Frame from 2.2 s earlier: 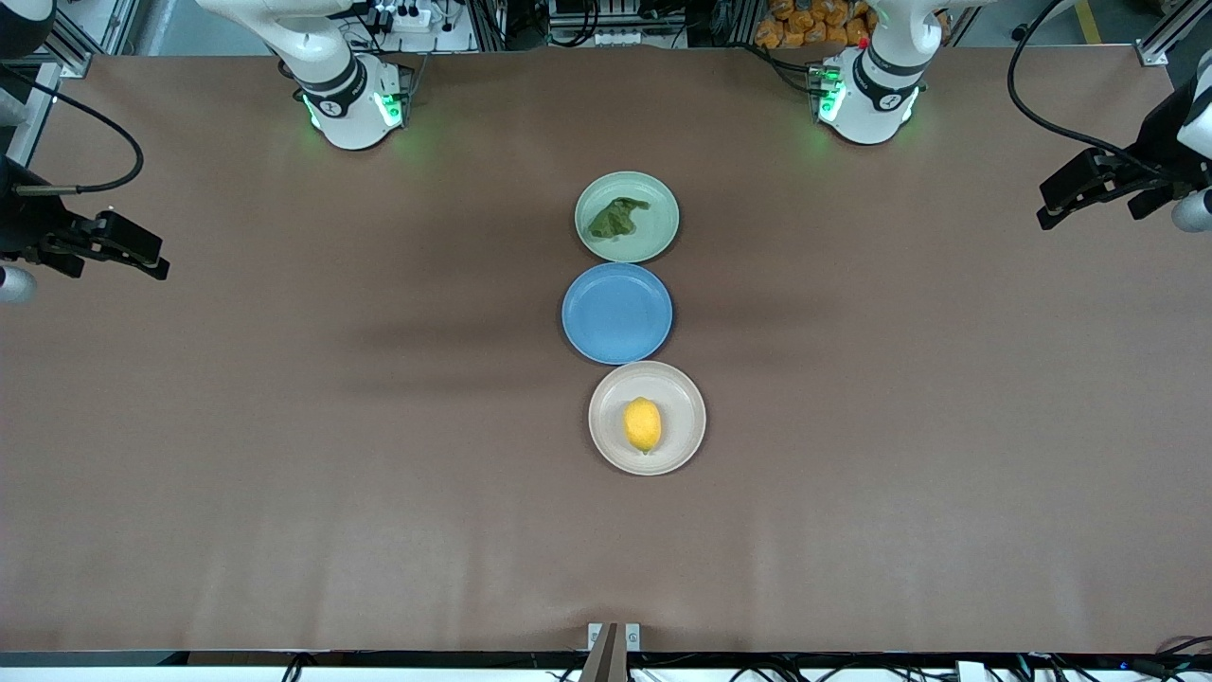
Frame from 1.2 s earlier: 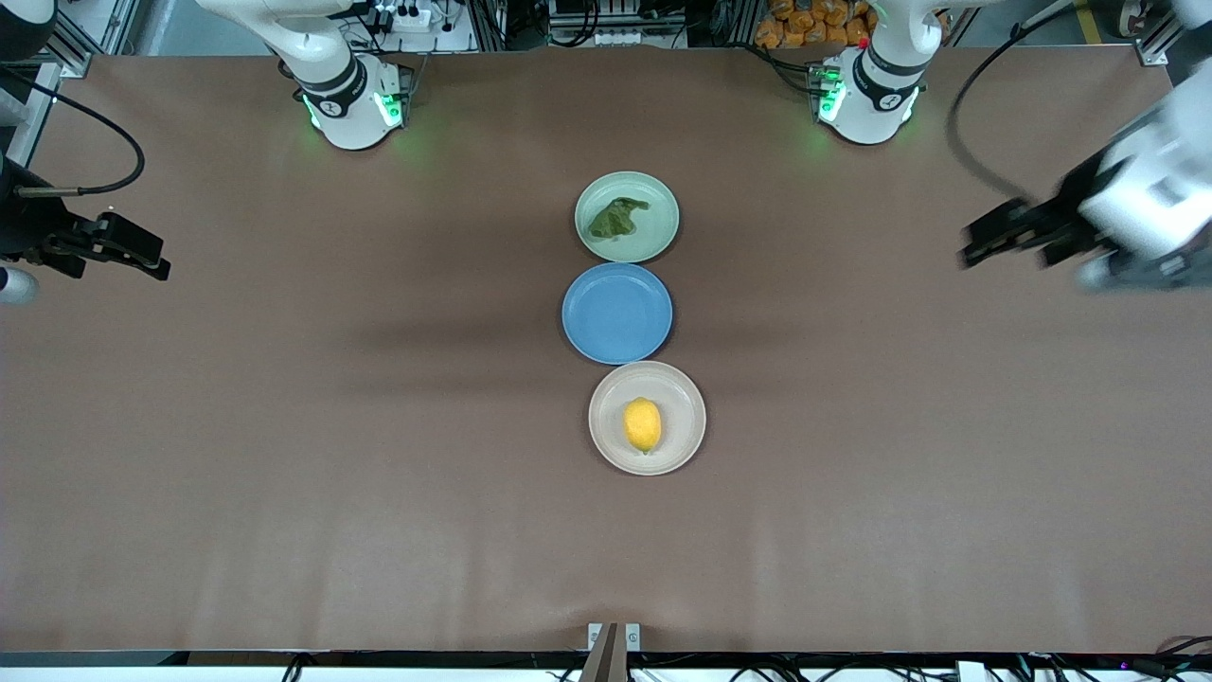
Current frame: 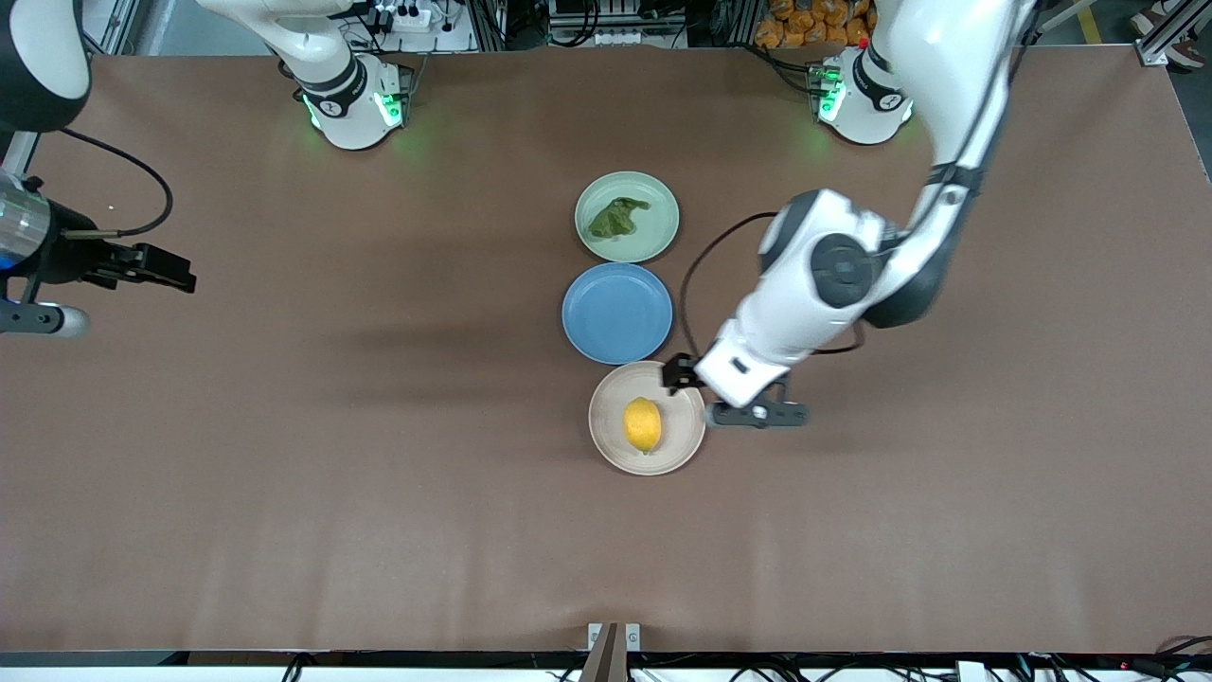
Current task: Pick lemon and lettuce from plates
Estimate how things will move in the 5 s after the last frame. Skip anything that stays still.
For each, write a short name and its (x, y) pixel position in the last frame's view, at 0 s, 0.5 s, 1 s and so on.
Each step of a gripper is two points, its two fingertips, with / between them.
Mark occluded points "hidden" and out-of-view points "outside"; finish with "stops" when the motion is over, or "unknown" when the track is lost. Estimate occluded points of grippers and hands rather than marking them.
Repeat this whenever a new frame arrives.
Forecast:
yellow lemon: (642, 424) (642, 424) (642, 424) (642, 424) (642, 424) (642, 424) (663, 424) (760, 420) hidden hidden hidden
robot's left gripper: (670, 391)/(727, 392) (618, 390)/(669, 390) (617, 398)/(667, 399) (618, 415)/(667, 414) (617, 419)/(664, 419) (621, 422)/(653, 422) (636, 424)/(670, 424) (732, 418)/(771, 417) (821, 397)/(861, 397) (836, 406)/(872, 404) (835, 411)/(869, 408)
robot's right gripper: (118, 281)/(190, 285) (152, 294)/(221, 299) (294, 283)/(354, 303) (433, 235)/(486, 261) (544, 196)/(585, 224) (579, 179)/(618, 205) (595, 207)/(630, 233) (605, 210)/(635, 230) (609, 223)/(612, 224) (584, 215)/(586, 216) (506, 233)/(507, 233)

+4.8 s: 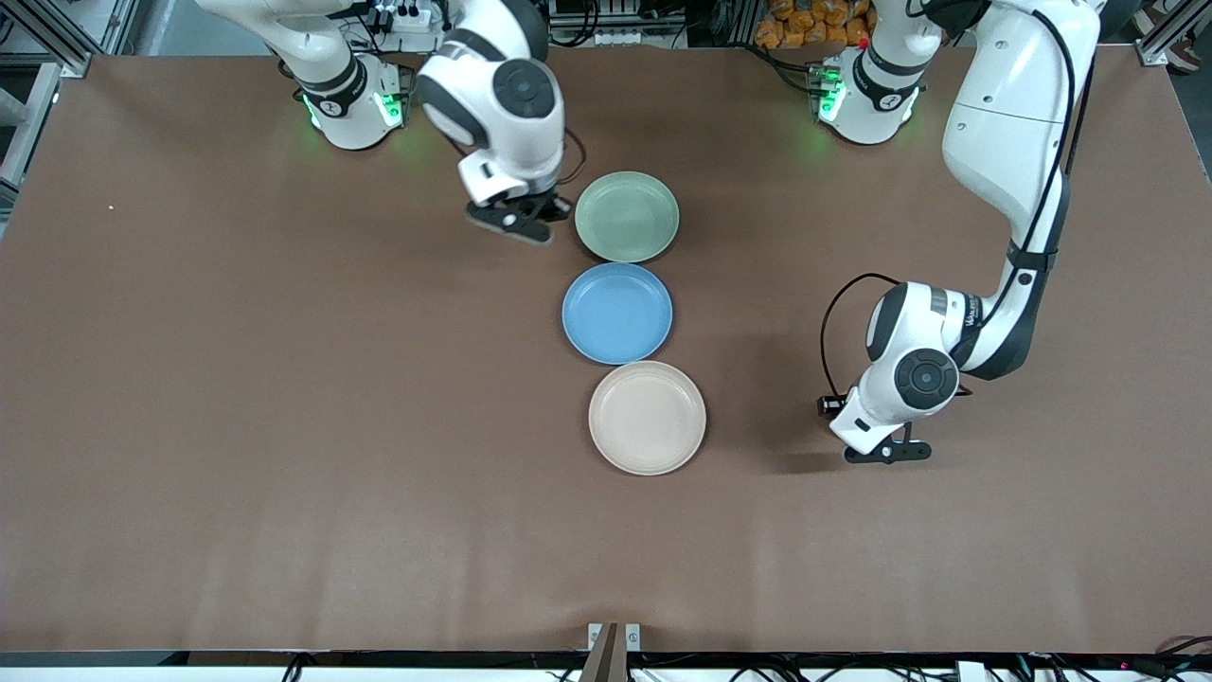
green lettuce leaf: hidden (415, 275) (356, 298) (313, 321) (297, 339) (292, 350) stops
robot's left gripper: (835, 411)/(869, 408) (835, 412)/(869, 409) (832, 419)/(881, 414) (845, 437)/(899, 432) (877, 450)/(938, 442) (916, 425)/(985, 416) (945, 388)/(1019, 377) (953, 366)/(1028, 354) (970, 340)/(1047, 326) (977, 322)/(1055, 308) (982, 296)/(1062, 282)
robot's right gripper: (532, 220)/(533, 220) (440, 272)/(441, 272) (345, 312)/(346, 312) (318, 331)/(319, 331) (299, 350)/(305, 352) (248, 356)/(291, 365) (208, 347)/(268, 356) (131, 323)/(202, 327) (67, 274)/(146, 279) (36, 225)/(118, 230) (45, 262)/(126, 267)

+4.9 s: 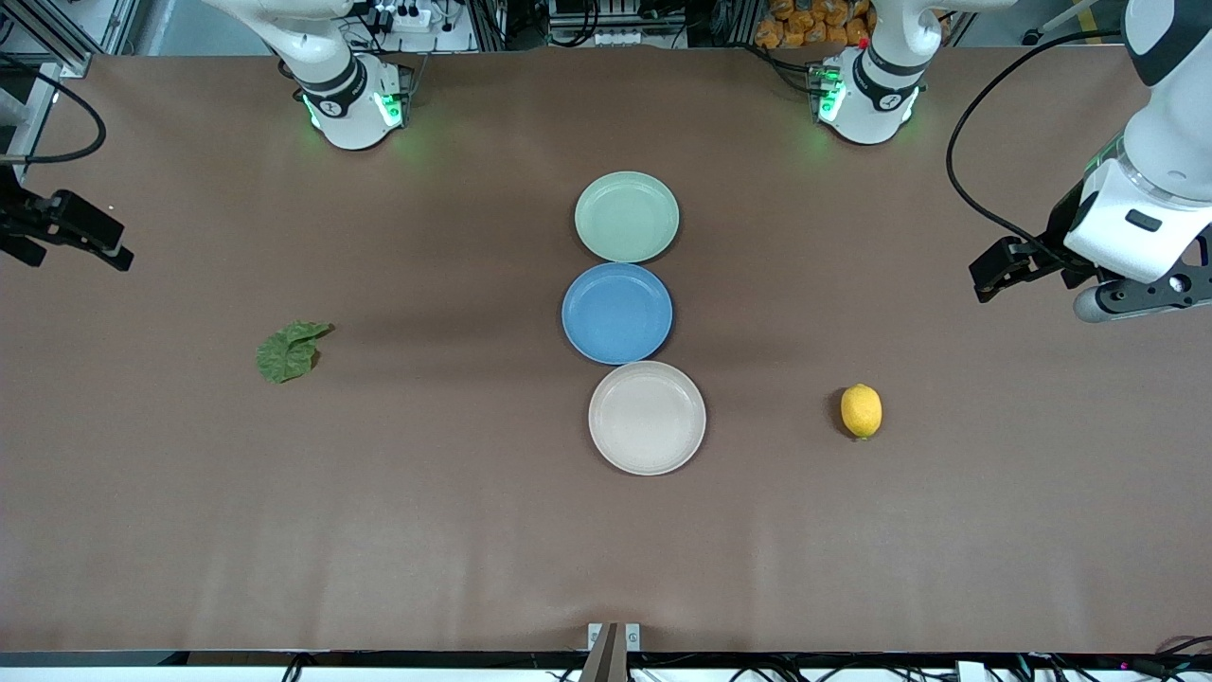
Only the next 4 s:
robot's left gripper: (983, 297)/(1062, 283) (986, 280)/(1066, 266) (984, 254)/(1065, 240) (986, 233)/(1067, 220) (1006, 238)/(1084, 221) (1014, 244)/(1090, 227) (1014, 244)/(1089, 227) (1014, 243)/(1090, 227) (1024, 241)/(1101, 227)
robot's right gripper: (45, 259)/(126, 263) (38, 272)/(118, 277) (34, 273)/(115, 279) (35, 273)/(116, 279) (35, 272)/(116, 278) (49, 276)/(130, 281) (59, 278)/(139, 283) stops

